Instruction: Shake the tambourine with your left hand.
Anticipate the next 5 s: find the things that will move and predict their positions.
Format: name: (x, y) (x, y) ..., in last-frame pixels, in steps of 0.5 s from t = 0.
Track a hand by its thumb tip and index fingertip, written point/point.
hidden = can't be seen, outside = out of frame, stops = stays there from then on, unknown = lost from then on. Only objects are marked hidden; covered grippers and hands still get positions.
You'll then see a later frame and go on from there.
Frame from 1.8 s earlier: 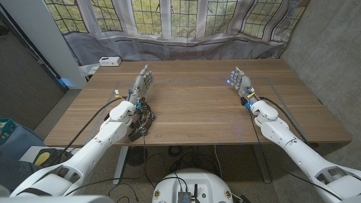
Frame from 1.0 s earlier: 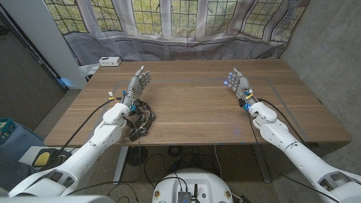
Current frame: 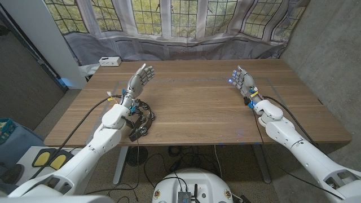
left robot hand: (145, 64)/(151, 67) (141, 67)/(148, 68) (133, 71)/(140, 71) (128, 74)/(134, 72) (125, 78)/(130, 75) (121, 84)/(125, 79) (119, 91)/(120, 83) (117, 96)/(115, 86) (115, 101)/(112, 89) (116, 106)/(113, 94) (118, 111)/(116, 99)

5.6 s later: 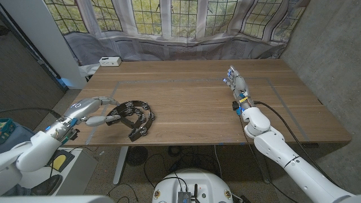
left robot hand: (120, 117)/(119, 104) (118, 119)/(122, 106) (116, 120)/(125, 108) (115, 122)/(128, 110) (117, 125)/(131, 113) (118, 125)/(132, 114) (120, 125)/(133, 115) (121, 126)/(133, 116) (124, 127)/(133, 118) (126, 128)/(134, 119) (127, 127)/(133, 118)

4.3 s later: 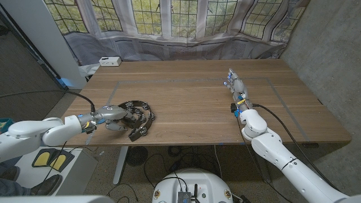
black tambourine: (131, 118) (132, 118) (132, 118) (130, 119) (128, 116) (127, 110) (129, 103) (132, 96) (135, 88) (139, 80) (146, 72)
left robot hand: (125, 129)/(134, 119) (126, 128)/(133, 118) (127, 127)/(133, 118) (127, 127)/(132, 118) (125, 123)/(130, 116) (124, 119)/(130, 112) (126, 113)/(132, 106) (128, 106)/(134, 99) (132, 98)/(137, 92) (137, 90)/(142, 84) (144, 83)/(149, 76)
right robot hand: (230, 69)/(229, 74) (231, 69)/(229, 74) (231, 70)/(230, 75) (232, 70)/(231, 75) (233, 69)/(232, 74) (234, 69)/(232, 74) (236, 68)/(234, 72) (238, 67)/(236, 71) (240, 66)/(237, 71) (241, 65)/(237, 70) (242, 64)/(238, 68)

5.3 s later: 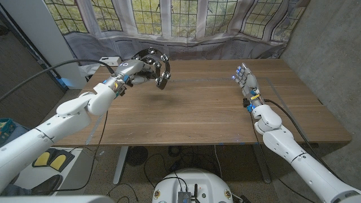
black tambourine: (150, 67) (160, 63) (167, 63) (170, 60) (155, 51) (131, 44) (116, 43) (101, 42) (138, 52) (188, 64) (182, 72)
left robot hand: (148, 78)/(153, 71) (158, 75)/(163, 67) (165, 74)/(168, 65) (169, 71)/(171, 61) (156, 62)/(152, 51) (136, 54)/(126, 46) (122, 49)/(110, 44) (109, 45)/(95, 43) (141, 58)/(136, 52) (186, 74)/(190, 64) (179, 81)/(185, 74)

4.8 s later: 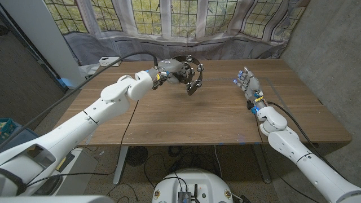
black tambourine: (182, 74) (180, 70) (159, 47) (137, 48) (115, 57) (97, 62) (114, 56) (141, 49) (165, 52) (172, 63) (170, 65)
left robot hand: (180, 82)/(187, 76) (178, 80)/(182, 72) (159, 61)/(160, 50) (140, 59)/(133, 49) (122, 61)/(109, 55) (104, 64)/(89, 63) (119, 62)/(109, 58) (142, 60)/(139, 50) (163, 65)/(166, 54) (169, 73)/(174, 65) (168, 76)/(173, 68)

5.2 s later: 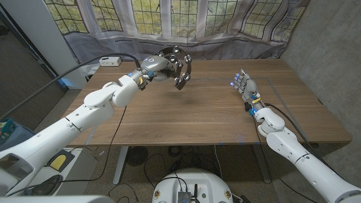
black tambourine: (170, 66) (171, 71) (172, 76) (172, 81) (173, 84) (174, 88) (175, 92) (176, 95) (176, 97) (176, 99) (177, 101)
left robot hand: (168, 77)/(173, 69) (169, 80)/(174, 73) (170, 84)/(175, 78) (170, 88)/(176, 82) (171, 91)/(177, 84) (172, 95)/(178, 87) (173, 98)/(179, 91) (174, 100)/(180, 93) (174, 102)/(181, 95) (175, 104)/(181, 97) (175, 106)/(182, 99)

